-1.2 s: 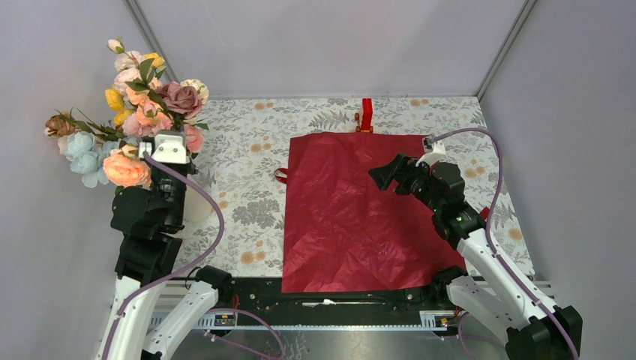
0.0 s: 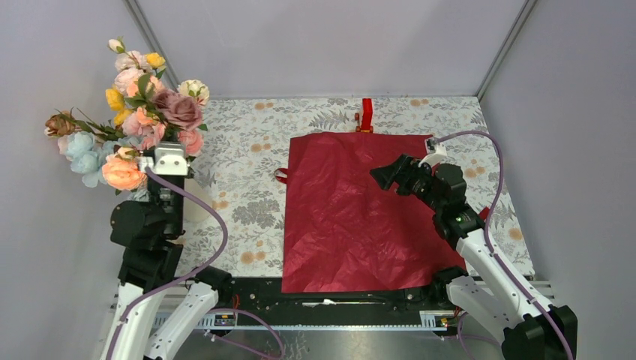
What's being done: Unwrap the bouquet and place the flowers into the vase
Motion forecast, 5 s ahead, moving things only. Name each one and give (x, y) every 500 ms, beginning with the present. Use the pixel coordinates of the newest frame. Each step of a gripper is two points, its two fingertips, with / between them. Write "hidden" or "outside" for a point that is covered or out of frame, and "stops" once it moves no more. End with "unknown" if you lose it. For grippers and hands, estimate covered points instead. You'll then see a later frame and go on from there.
mauve rose stem: (177, 114) (188, 123) (179, 125) (180, 127) (176, 132) (176, 138) (176, 141) (168, 145) (159, 143) (161, 147) (167, 149)
robot's left gripper: (173, 126)/(175, 126) (179, 134)/(181, 134) (178, 142)/(179, 142) (185, 152)/(185, 152) (183, 158)/(184, 158) (179, 162)/(180, 162) (176, 167)/(184, 165) (161, 163)/(176, 158) (164, 149)/(166, 148) (169, 152)/(170, 152) (171, 155)/(173, 155)

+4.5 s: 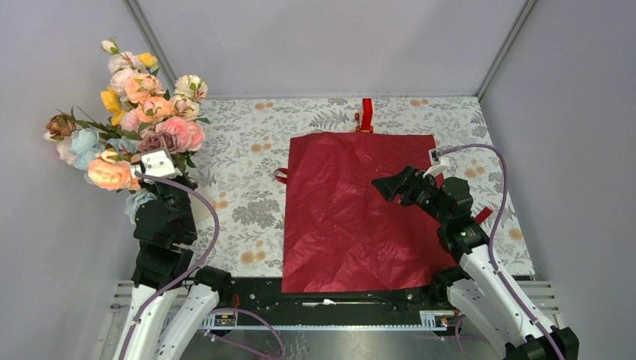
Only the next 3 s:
mauve rose stem: (161, 147) (168, 149) (172, 152) (174, 153) (175, 153) (180, 150) (206, 142)
robot's left gripper: (170, 153)/(171, 153) (169, 155)/(173, 154) (147, 160)/(185, 153) (144, 165)/(188, 162) (184, 177)/(222, 182) (215, 158)/(248, 169) (236, 159)/(265, 170)
robot's right gripper: (373, 180)/(388, 181) (373, 180)/(388, 181) (373, 180)/(388, 181) (377, 183)/(396, 184) (408, 181)/(436, 186) (423, 180)/(453, 185) (425, 182)/(456, 186)

